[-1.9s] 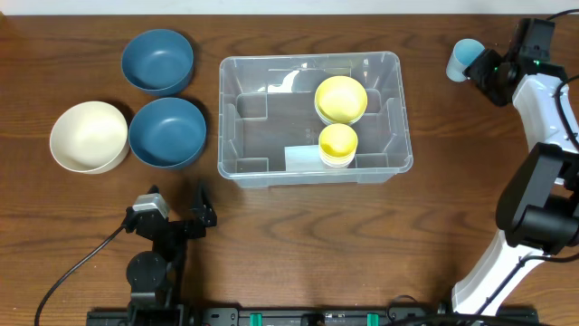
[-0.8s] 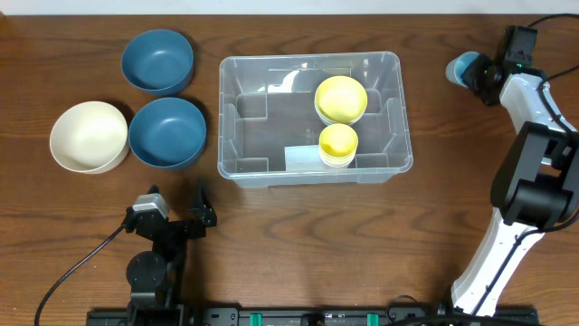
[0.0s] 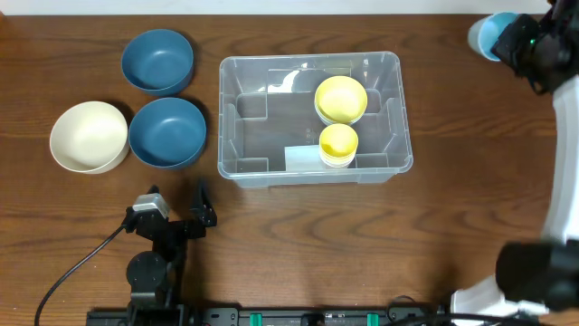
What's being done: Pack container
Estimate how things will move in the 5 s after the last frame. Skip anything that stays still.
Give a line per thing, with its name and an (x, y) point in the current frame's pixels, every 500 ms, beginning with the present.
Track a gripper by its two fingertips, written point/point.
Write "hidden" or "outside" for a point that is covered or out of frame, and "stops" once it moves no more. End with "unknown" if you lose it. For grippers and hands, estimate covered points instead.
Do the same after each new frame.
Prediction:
light blue cup: (493, 37) (437, 73) (381, 109) (337, 138) stops
robot's left gripper: (156, 187)/(199, 181) (156, 187)/(199, 181) (156, 187)/(199, 181) (156, 187)/(199, 181) (156, 187)/(199, 181) (156, 187)/(199, 181) (156, 187)/(199, 181) (158, 187)/(201, 181) (132, 193)/(181, 177) (140, 130)/(188, 111) (139, 167)/(165, 128)
robot's right gripper: (505, 45)/(505, 45) (389, 93)/(389, 93) (365, 124)/(365, 124) (347, 132)/(370, 132) (355, 108)/(389, 112) (492, 59)/(530, 93) (505, 111)/(536, 144) stops

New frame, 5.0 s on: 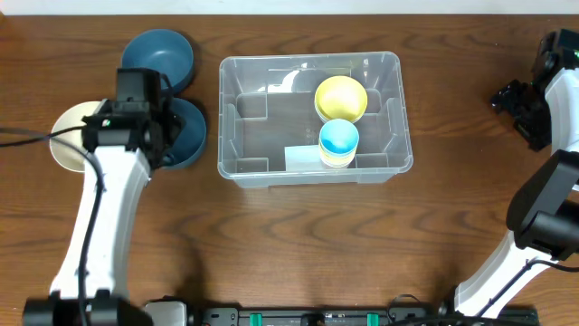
dark blue bowl: (167, 133) (167, 133) (175, 131) (184, 130) (193, 128) (184, 133) (175, 139) (172, 140) (173, 137) (170, 124) (170, 94)
robot's left gripper: (139, 167)/(165, 128) (161, 170)/(181, 134) (174, 163)/(177, 155) (175, 162)/(176, 161) (170, 158)/(171, 157) (133, 152)/(134, 151) (132, 165)/(140, 152) (140, 174)/(148, 160) (154, 169)/(155, 169) (153, 156)/(153, 155) (141, 130)/(142, 130)

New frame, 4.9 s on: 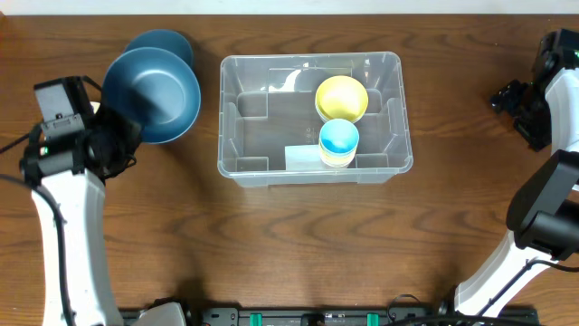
dark blue bowl: (151, 95) (245, 88) (277, 99) (289, 107) (288, 108) (287, 110) (285, 114) stops
robot's left gripper: (135, 134)/(135, 133) (213, 109)/(214, 108) (246, 117)/(247, 117) (251, 121)/(252, 121) (251, 120)/(251, 119) (250, 123)/(251, 123) (245, 122)/(256, 119) (242, 118)/(261, 112) (228, 104)/(249, 97) (110, 135)/(126, 114) (87, 122)/(112, 98)

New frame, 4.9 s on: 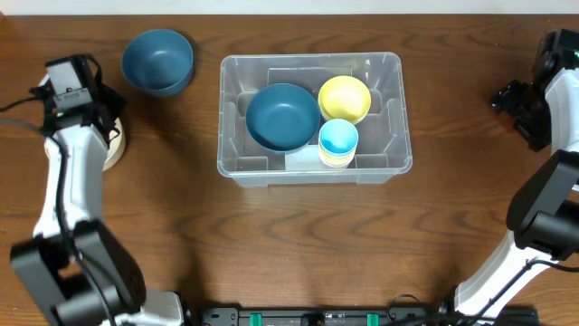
cream bowl: (85, 138) (81, 136) (77, 134) (72, 132) (158, 83) (254, 71) (276, 83) (274, 90) (271, 93) (271, 99) (274, 104)
robot's left gripper: (86, 125)/(108, 99) (107, 129)/(121, 121) (117, 133)/(118, 133) (103, 104)/(104, 103) (210, 70)/(211, 70) (308, 94)/(309, 95) (313, 107)/(313, 107) (309, 108)/(310, 109) (306, 111)/(307, 112) (305, 118)/(306, 118) (296, 109)/(317, 125)

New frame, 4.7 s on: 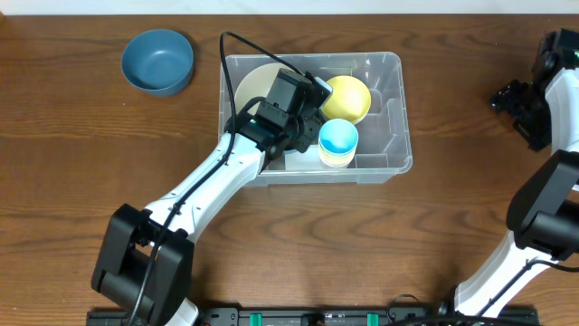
cream bowl: (271, 101) (275, 106) (279, 111) (281, 115) stops
dark blue bowl: (157, 62) (157, 62) (157, 62) (157, 62) (157, 62) (156, 62) (151, 65) (141, 74) (135, 72) (136, 60) (165, 58)
robot's left gripper: (306, 118)/(307, 119) (295, 105)/(320, 124) (255, 66)/(289, 77) (155, 25)/(202, 17) (145, 45)/(187, 37) (165, 64)/(189, 62) (170, 74)/(188, 73) (177, 78)/(178, 78) (176, 77)/(176, 77) (165, 47)/(166, 47) (242, 53)/(243, 53)

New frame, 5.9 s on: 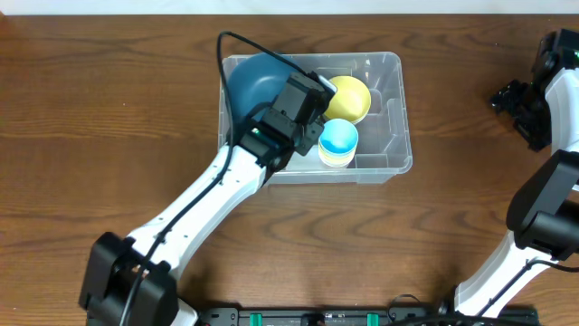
dark blue bowl: (267, 92) (282, 111) stops
robot's left gripper: (301, 115)/(302, 116) (305, 117)/(317, 127) (267, 84)/(307, 107) (194, 71)/(255, 86) (121, 164)/(191, 178) (68, 246)/(139, 241) (95, 192)/(152, 179) (149, 174)/(198, 173) (166, 182)/(211, 181) stops

